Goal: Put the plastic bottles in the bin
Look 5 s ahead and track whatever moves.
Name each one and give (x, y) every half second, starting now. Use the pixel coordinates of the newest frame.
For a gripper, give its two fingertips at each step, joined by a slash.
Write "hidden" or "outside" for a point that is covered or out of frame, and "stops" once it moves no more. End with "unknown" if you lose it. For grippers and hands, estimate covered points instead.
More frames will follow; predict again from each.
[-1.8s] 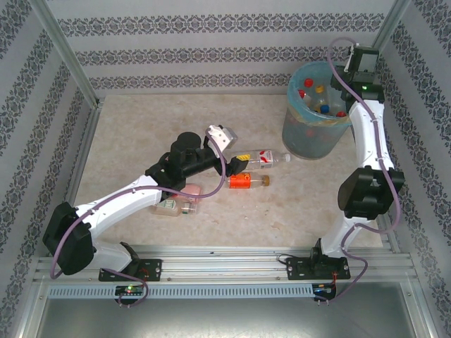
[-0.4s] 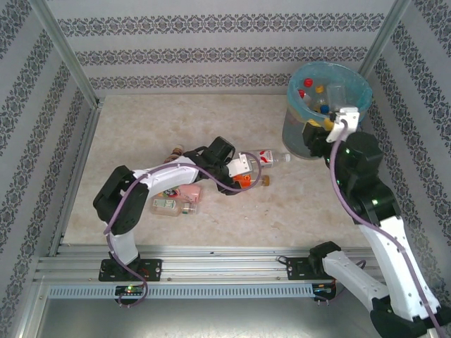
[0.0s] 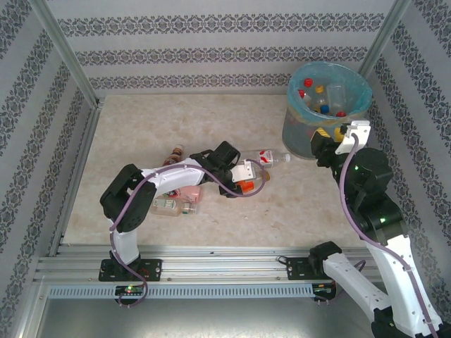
orange-label bottle: (249, 182) (249, 183) (250, 186) (251, 174) (253, 151) (248, 144) (247, 142) (294, 99) (322, 86) (318, 102) (318, 104)
robot's left gripper: (238, 179)/(241, 192) (238, 179)/(240, 194) (238, 183)/(240, 195) (236, 177)/(239, 189) (235, 148)/(241, 163) (234, 143)/(240, 158) (233, 142)/(240, 158) (220, 128)/(238, 154) (216, 126)/(235, 151) stops
robot's right gripper: (319, 129)/(334, 130) (317, 130)/(333, 130) (318, 131)/(334, 131) (309, 128)/(324, 127) (264, 128)/(278, 122) (257, 127)/(268, 122) (257, 127)/(263, 125) (308, 66)/(322, 65) (330, 72)/(342, 72) (322, 94)/(332, 95) (320, 90)/(330, 91)

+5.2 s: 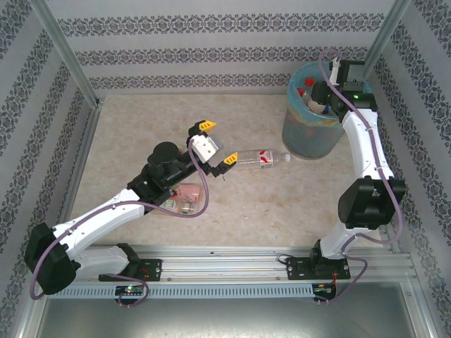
clear bottle with red and white label: (259, 159) (259, 159) (259, 159) (259, 159) (259, 159) (259, 159) (259, 159) (260, 159) (262, 161) (250, 151) (235, 135)
bin with blue liner: (324, 110) (325, 113) (327, 117) stops
robot's left gripper: (216, 126)/(236, 152) (217, 126)/(236, 152) (216, 126)/(236, 152) (216, 127)/(236, 152) (212, 125)/(232, 148) (185, 153)/(202, 169) (223, 152)/(233, 169) (242, 146)/(249, 162) (247, 157)/(250, 169) (236, 161)/(239, 171) (207, 137)/(213, 150)
robot's right gripper: (317, 90)/(326, 92) (303, 101)/(312, 102) (298, 103)/(307, 104) (297, 108)/(310, 108) (313, 77)/(330, 78) (278, 101)/(294, 97) (286, 121)/(302, 118) (301, 123)/(318, 120) (300, 123)/(316, 120) (303, 124)/(320, 121) (281, 109)/(298, 105)

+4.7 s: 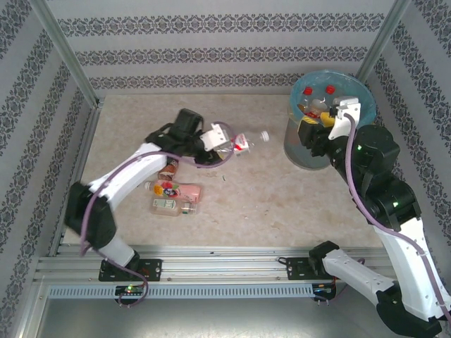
clear bottle with red and white label: (240, 144) (232, 129) (230, 125) (274, 100) (328, 69) (329, 86) (329, 102) (324, 109) stops
robot's left gripper: (217, 148)/(222, 159) (208, 132)/(214, 145) (211, 133)/(216, 145) (204, 124)/(219, 153) (205, 118)/(221, 146) (212, 119)/(227, 143) (237, 129)/(250, 152) stops
robot's right gripper: (304, 118)/(320, 115) (262, 107)/(277, 104) (253, 107)/(257, 106) (297, 83)/(304, 83) (352, 47)/(364, 48) (334, 91)/(343, 91) (336, 81)/(345, 82) (328, 81)/(336, 81) (322, 75)/(331, 74) (321, 85)/(330, 85) (330, 88)/(338, 88)

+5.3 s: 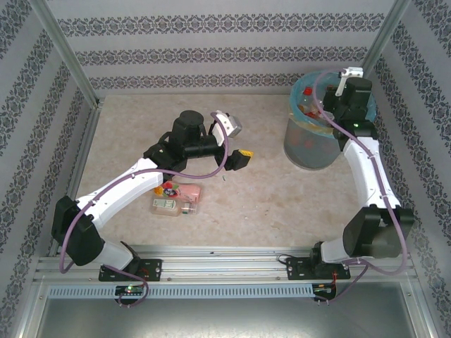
small brown bottle: hidden hidden hidden hidden hidden (171, 162) (171, 162) (171, 162) (182, 153) (196, 142) (209, 131)
robot's left gripper: (240, 131)/(252, 153) (240, 133)/(252, 155) (240, 134)/(252, 156) (239, 134)/(252, 156) (231, 131)/(246, 151) (172, 146)/(194, 156) (157, 159)/(177, 161) (164, 162)/(179, 164) (168, 162)/(179, 164) (189, 119)/(199, 127) (206, 127)/(212, 137)
robot's right gripper: (332, 91)/(340, 92) (318, 111)/(331, 113) (312, 115)/(322, 117) (318, 108)/(326, 110) (317, 95)/(337, 100) (274, 102)/(295, 98) (234, 130)/(251, 123) (245, 131)/(265, 123) (248, 130)/(268, 123) (233, 125)/(249, 119) (215, 112)/(229, 107)

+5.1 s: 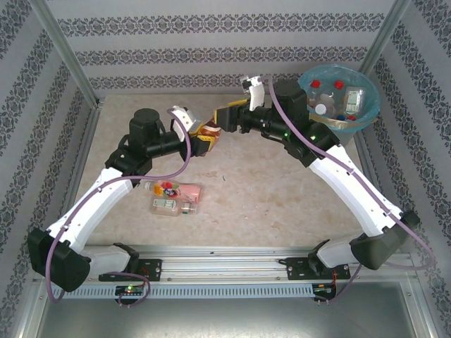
small brown bottle: (212, 129) (262, 114) (312, 99) (341, 94) (341, 102) (340, 111) hidden hidden hidden (349, 115) (349, 115)
robot's left gripper: (207, 128)/(213, 138) (206, 125)/(215, 140) (203, 118)/(217, 143) (219, 116)/(231, 140) (221, 120)/(232, 142) (217, 117)/(230, 139) (191, 124)/(210, 140) (155, 154)/(177, 155) (156, 184)/(176, 184) (156, 195)/(175, 186) (167, 186)/(185, 177)
robot's right gripper: (215, 112)/(228, 107) (216, 115)/(221, 113) (293, 81)/(301, 81) (353, 88)/(362, 89) (337, 110)/(345, 112) (334, 100)/(351, 104) (337, 96)/(349, 98) (315, 106)/(324, 108) (279, 136)/(290, 134) (260, 153)/(272, 151) (260, 155)/(272, 153)

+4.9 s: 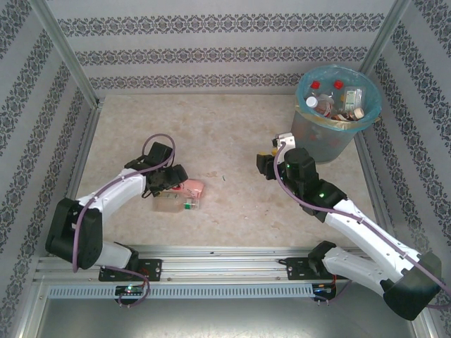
pink bottle: (179, 185) (185, 179) (191, 177) (197, 175) (200, 146) (214, 116) (233, 108) (241, 110) (245, 116) (248, 122) (250, 128)
robot's left gripper: (164, 187)/(182, 178) (173, 180)/(192, 173) (185, 179)/(203, 174) (192, 181)/(208, 177) (196, 162)/(208, 159) (203, 120)/(214, 123) (227, 114)/(236, 124) (233, 116)/(240, 128) (236, 119)/(242, 131) (235, 123)/(242, 135) (240, 128)/(246, 140)
robot's right gripper: (260, 154)/(272, 152) (257, 154)/(269, 153) (256, 155)/(268, 153) (256, 155)/(268, 153) (255, 139)/(269, 137) (256, 120)/(270, 116) (250, 105)/(262, 99) (251, 92)/(262, 86) (250, 98)/(260, 95) (247, 100)/(255, 98) (245, 105)/(256, 102)

